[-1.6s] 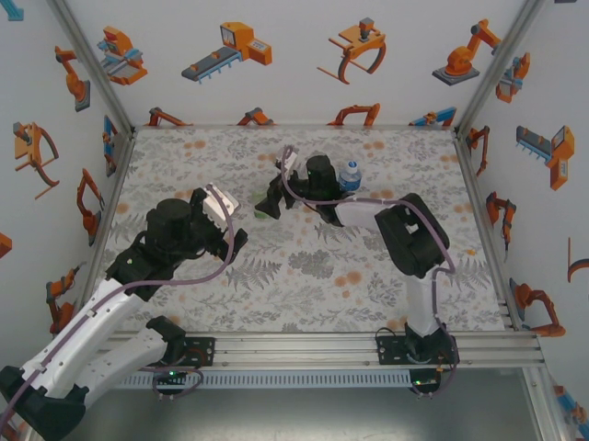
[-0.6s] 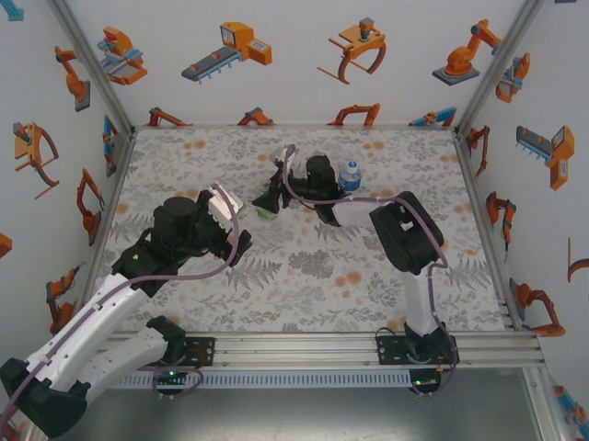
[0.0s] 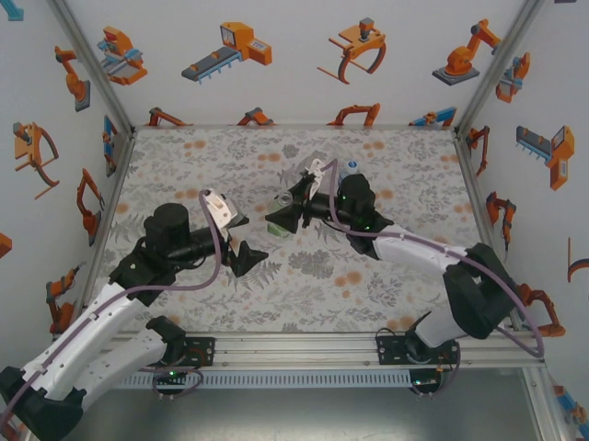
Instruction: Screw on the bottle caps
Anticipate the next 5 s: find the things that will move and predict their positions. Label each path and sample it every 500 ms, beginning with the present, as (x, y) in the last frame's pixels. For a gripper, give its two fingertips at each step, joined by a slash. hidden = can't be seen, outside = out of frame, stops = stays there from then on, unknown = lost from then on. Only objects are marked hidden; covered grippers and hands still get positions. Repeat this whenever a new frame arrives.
clear bottle with green label: (281, 216) (278, 224) (275, 231) (272, 239) (271, 238) (269, 236) (263, 232) (254, 225) (251, 220) (248, 217) (247, 216)
robot's left gripper: (251, 212)/(269, 244) (267, 219)/(277, 255) (290, 230)/(290, 261) (286, 232)/(284, 261) (285, 237)/(283, 266) (285, 240)/(283, 263) (272, 226)/(273, 248) (263, 221)/(265, 242) (256, 218)/(262, 237) (250, 215)/(258, 233) (248, 214)/(257, 231)
robot's right gripper: (269, 204)/(275, 190) (275, 226)/(279, 208) (266, 237)/(269, 217) (266, 236)/(269, 214) (265, 232)/(267, 209) (262, 236)/(265, 210) (286, 230)/(302, 196) (303, 231)/(316, 218) (323, 240)/(335, 237) (325, 242)/(340, 241) (319, 244)/(332, 243)

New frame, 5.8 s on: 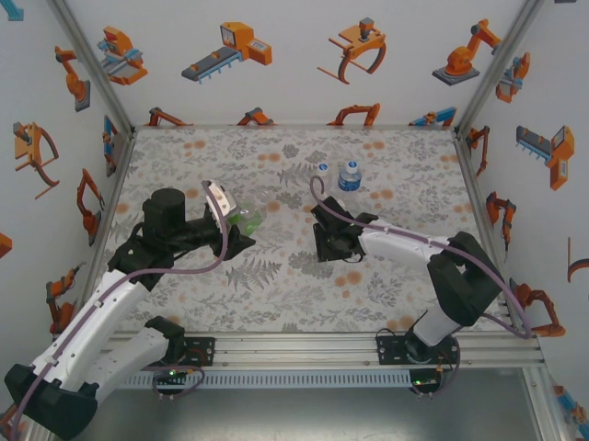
robot's right gripper: (318, 245)/(330, 244) (319, 246)/(331, 245) (318, 249)/(331, 247) (319, 251)/(331, 250) (320, 248)/(336, 246) (320, 250)/(336, 248) (319, 250)/(331, 249) (307, 250)/(314, 250) (304, 247)/(314, 248) (304, 247)/(314, 247) (302, 237)/(313, 236)

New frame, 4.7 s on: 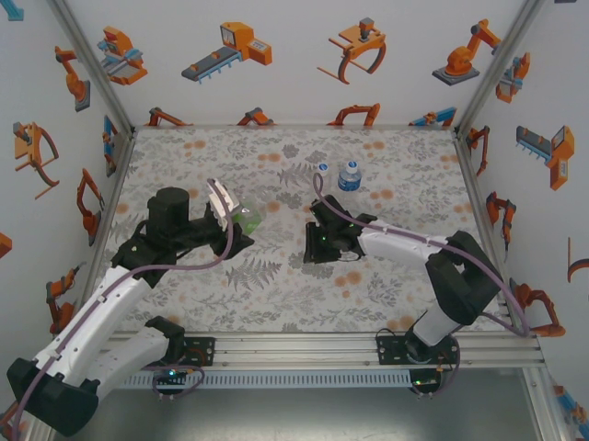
clear bottle with green label: (246, 215) (249, 209) (262, 209) (276, 207) (295, 200) (313, 200) (321, 207) (328, 210) (335, 207) stops
robot's left gripper: (247, 214)/(256, 230) (254, 208)/(262, 224) (273, 209)/(274, 229) (283, 209)/(282, 230) (272, 193)/(279, 225) (204, 191)/(233, 202) (155, 223)/(184, 214) (138, 248)/(154, 235) (130, 258)/(141, 247) (122, 268)/(131, 257) (122, 265)/(128, 257)
robot's right gripper: (304, 246)/(314, 247) (298, 220)/(310, 216) (283, 214)/(290, 189) (269, 207)/(270, 183) (281, 202)/(285, 181) (310, 188)/(324, 172) (310, 202)/(323, 187) (319, 204)/(332, 190) (325, 200)/(338, 186) stops

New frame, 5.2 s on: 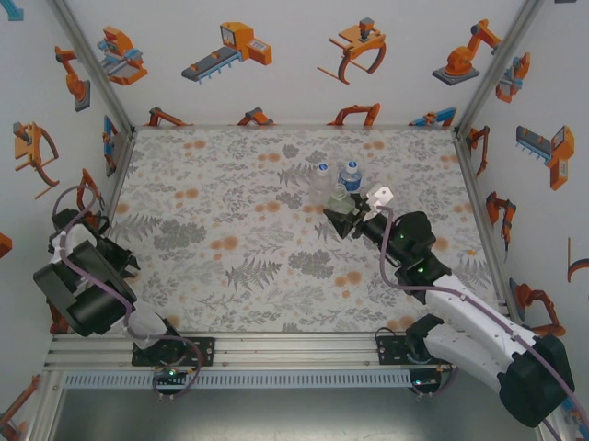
clear bottle with green label: (339, 206) (341, 207) (342, 205) (356, 200) (379, 200) (380, 205) (357, 209) (332, 212) (305, 212) (296, 205) (274, 196)
robot's left gripper: (122, 266)/(128, 259) (130, 262)/(131, 260) (157, 237)/(158, 236) (243, 224)/(245, 224) (317, 257)/(318, 258) (322, 262)/(329, 268) (304, 230)/(319, 241) (285, 209)/(299, 240) (303, 200)/(307, 236) (312, 210)/(312, 230) (284, 200)/(287, 219)
robot's right gripper: (328, 202)/(342, 189) (329, 203)/(343, 190) (328, 204)/(342, 191) (343, 195)/(359, 183) (370, 196)/(389, 187) (373, 203)/(392, 194) (352, 205)/(369, 194) (325, 196)/(333, 181) (303, 205)/(302, 186) (298, 203)/(297, 183) (310, 200)/(315, 172)

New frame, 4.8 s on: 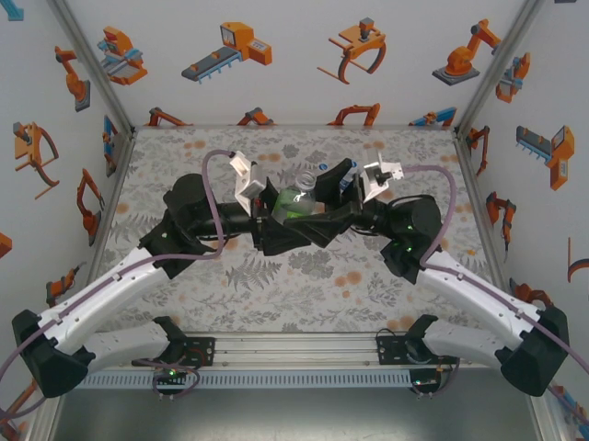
clear bottle with green label: (294, 202) (243, 186) (227, 195) (219, 194) (219, 194) (219, 194) (219, 194) (220, 194) stops
robot's left gripper: (306, 208)/(306, 227) (248, 189)/(257, 205) (228, 199)/(240, 209) (217, 195)/(232, 204) (217, 195)/(232, 204) (218, 195)/(233, 205) stops
robot's right gripper: (300, 204)/(299, 177) (308, 192)/(322, 181) (313, 236)/(322, 236) (305, 252)/(318, 251) (305, 259)/(318, 258) (304, 258)/(318, 258) (305, 260)/(319, 260) (308, 262)/(316, 262) (307, 253)/(312, 255) (318, 250)/(330, 255) (303, 252)/(317, 251)

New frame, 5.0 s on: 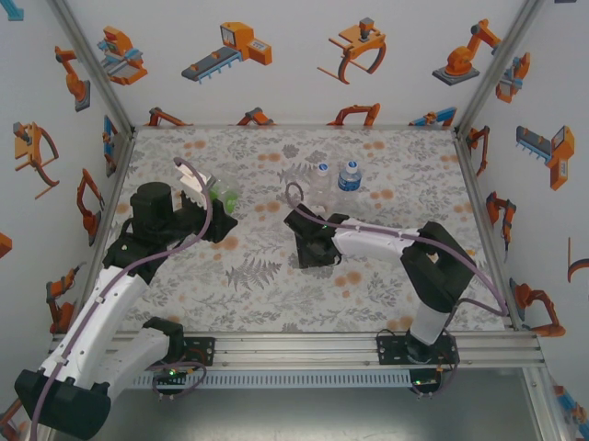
clear bottle with green label: (224, 196) (224, 196) (224, 196) (228, 198) (232, 199) (249, 226) (260, 259) (261, 264) stops
translucent bottle cap: hidden hidden hidden hidden hidden (319, 244) (318, 251) (297, 258) (291, 261) stops
robot's left gripper: (221, 198)/(236, 207) (222, 198)/(236, 207) (222, 198)/(236, 207) (222, 198)/(236, 207) (226, 200)/(239, 209) (254, 222)/(261, 240) (264, 251)/(265, 273) (267, 255)/(266, 277) stops
robot's right gripper: (303, 252)/(317, 251) (306, 257)/(318, 255) (303, 255)/(316, 253) (301, 257)/(314, 255) (303, 255)/(313, 253) (309, 235)/(319, 229) (309, 251)/(313, 237) (291, 262)/(290, 246) (285, 265)/(284, 249) stops

